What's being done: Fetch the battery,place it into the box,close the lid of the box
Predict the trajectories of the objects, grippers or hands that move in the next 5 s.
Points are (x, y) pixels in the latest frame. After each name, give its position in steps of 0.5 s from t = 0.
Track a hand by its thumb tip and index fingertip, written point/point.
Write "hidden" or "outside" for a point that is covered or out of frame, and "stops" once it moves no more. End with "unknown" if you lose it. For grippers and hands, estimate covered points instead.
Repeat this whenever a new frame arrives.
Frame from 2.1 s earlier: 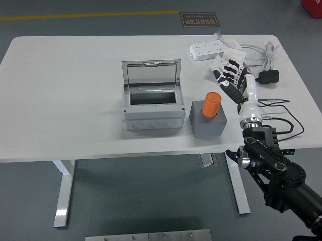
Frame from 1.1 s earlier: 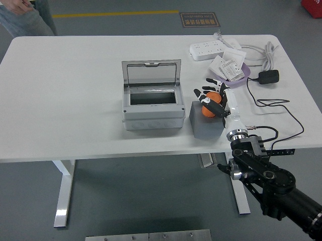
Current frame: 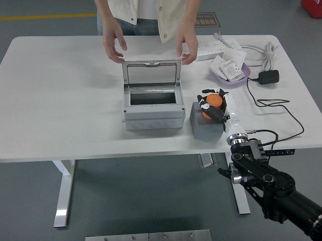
orange cylindrical battery: (212, 106) (212, 107) (210, 103) (197, 97) (176, 92) (157, 89) (158, 86) (165, 85) (155, 86) (154, 87) (154, 91)
black and white robot hand: (198, 96)/(202, 91) (201, 101)/(199, 97) (197, 95)/(195, 90) (180, 92)/(179, 86) (154, 92)/(153, 88) (139, 92)/(138, 84) (141, 89)/(140, 83) (148, 89)/(148, 83) (138, 89)/(136, 83) (136, 89)/(134, 84) (137, 92)/(135, 87)
human hand on the left: (125, 49)/(124, 62) (130, 80)/(122, 93) (127, 82)/(119, 94) stops
human hand on the right: (179, 55)/(183, 63) (171, 80)/(182, 90) (168, 80)/(179, 89) stops

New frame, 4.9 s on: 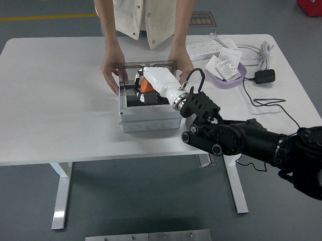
orange cylindrical battery: (154, 90) (155, 93) (158, 100) (154, 100) hidden (151, 100) (152, 102) (147, 105) hidden hidden hidden
transparent hinged box lid: (147, 74) (147, 74) (147, 74) (147, 74) (147, 74) (147, 74) (147, 74) (147, 74) (147, 78) (147, 82) (148, 86)
black and white robot hand: (136, 92)/(135, 86) (137, 93)/(135, 88) (133, 95)/(131, 84) (106, 96)/(109, 73) (103, 83)/(106, 59) (123, 68)/(127, 47) (134, 68)/(140, 51) (133, 75)/(139, 57) (131, 85)/(137, 67) (128, 96)/(133, 76) (128, 99)/(131, 79)
human hand on the right: (168, 80)/(178, 89) (168, 80)/(178, 89) (168, 80)/(178, 89) (176, 83)/(188, 91) (186, 90)/(197, 97) (166, 92)/(177, 101) (158, 93)/(168, 103) (173, 89)/(184, 96) (168, 77)/(180, 85) stops

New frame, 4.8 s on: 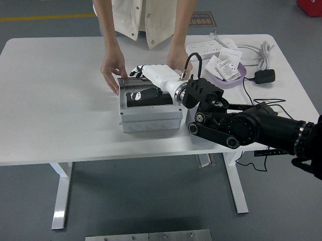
transparent hinged box lid: (147, 82) (149, 92) (150, 97) stops
black and white robot hand: (126, 95)/(130, 75) (129, 105)/(133, 85) (139, 108)/(143, 88) (158, 91)/(162, 70) (200, 63)/(199, 50) (225, 57)/(217, 53) (225, 54)/(212, 55) (211, 46)/(197, 51) (176, 37)/(167, 42) (181, 20)/(173, 24) (221, 11)/(212, 14)
human hand on the left: (126, 82)/(118, 94) (126, 82)/(118, 94) (121, 72)/(116, 85) (60, 29)/(57, 41) outside outside outside outside outside outside outside
human hand on the right: (167, 79)/(180, 85) (167, 79)/(179, 85) (165, 73)/(176, 80) (106, 44)/(113, 50) outside outside outside outside outside outside outside

